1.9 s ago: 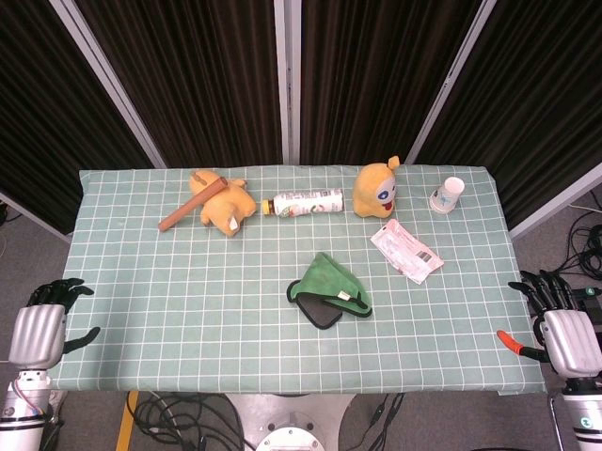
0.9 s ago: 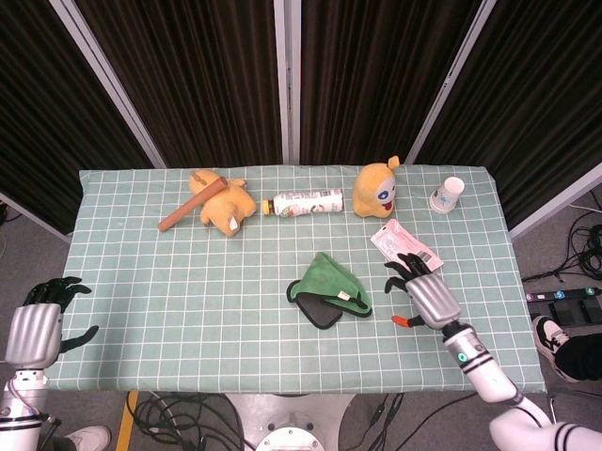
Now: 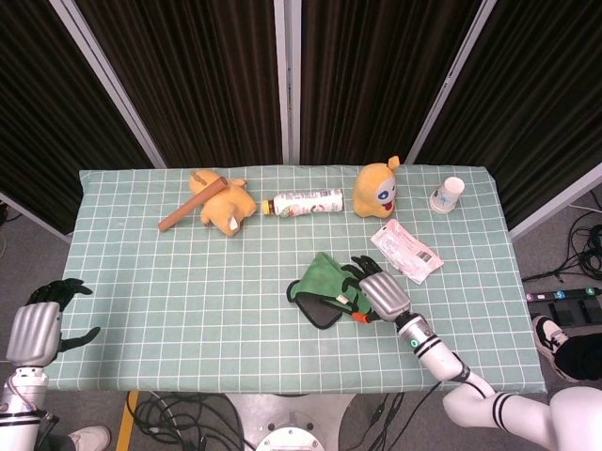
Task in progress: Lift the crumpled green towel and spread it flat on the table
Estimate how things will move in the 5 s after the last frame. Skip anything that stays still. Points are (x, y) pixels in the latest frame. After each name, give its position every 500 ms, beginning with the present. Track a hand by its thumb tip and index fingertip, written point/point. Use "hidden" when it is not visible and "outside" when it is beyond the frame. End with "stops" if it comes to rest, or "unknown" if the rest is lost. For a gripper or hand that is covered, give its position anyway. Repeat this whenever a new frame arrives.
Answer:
green towel with black trim: (328, 290) (325, 290) (325, 288) (325, 287) (324, 285) (318, 278) (295, 258) (300, 250) (291, 248) (280, 253) (275, 258)
left robot hand: (100, 328)/(92, 292) (97, 332)/(88, 297) (96, 333)/(88, 298) (101, 327)/(93, 292) (121, 317)/(115, 282) (182, 301)/(179, 268) (232, 289)/(228, 260) (237, 288)/(234, 260) (246, 288)/(243, 262) (251, 290)/(247, 264) (250, 292)/(245, 270)
right robot hand: (353, 315)/(343, 289) (339, 315)/(329, 288) (339, 300)/(330, 276) (333, 283)/(328, 272) (325, 266)/(322, 262) (309, 245)/(306, 240) (292, 225)/(288, 219) (295, 216)/(290, 209) (282, 215)/(275, 207) (262, 226)/(255, 217) (258, 233)/(252, 224)

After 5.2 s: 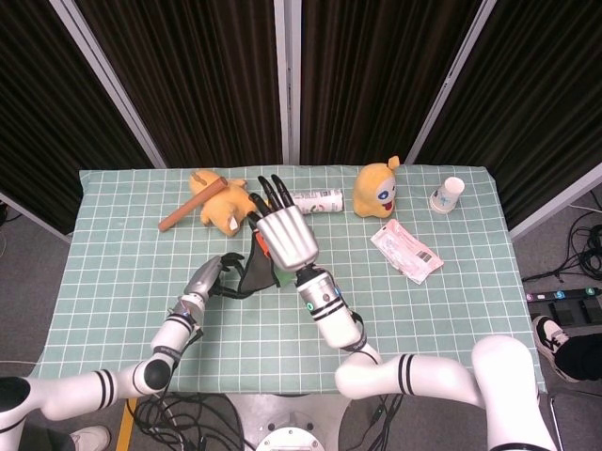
green towel with black trim: (271, 260) (270, 260) (267, 249) (264, 232) (259, 252) (252, 277) (249, 293) (247, 304) stops
left robot hand: (250, 293)/(244, 273) (233, 275)/(226, 272) (208, 249)/(200, 247) (195, 230)/(187, 227) (191, 257)/(182, 254) (186, 291)/(179, 288) (189, 319)/(190, 297) (194, 343)/(207, 294) (176, 314)/(178, 265) (159, 300)/(154, 251) (157, 301)/(151, 253)
right robot hand: (257, 234)/(252, 225) (264, 239)/(259, 233) (285, 225)/(281, 219) (303, 213)/(301, 204) (304, 238)/(303, 229) (301, 277)/(297, 268) (296, 308)/(289, 277) (291, 336)/(279, 273) (312, 319)/(311, 282) (296, 327)/(296, 297) (286, 330)/(287, 306)

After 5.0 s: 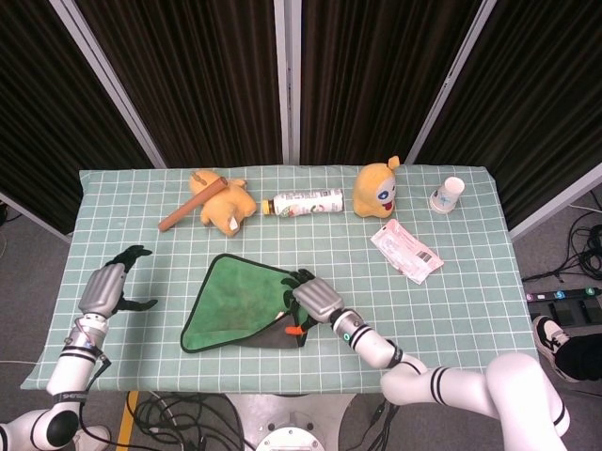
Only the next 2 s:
green towel with black trim: (248, 304) (248, 307) (248, 312) (249, 317) (249, 319)
left robot hand: (157, 301)/(151, 253) (155, 299)/(149, 250) (154, 301)/(148, 252) (160, 311)/(159, 269) (167, 321)/(173, 290)
right robot hand: (286, 330)/(287, 306) (280, 339)/(282, 325) (286, 365)/(284, 346) (304, 355)/(298, 320) (317, 323)/(307, 271)

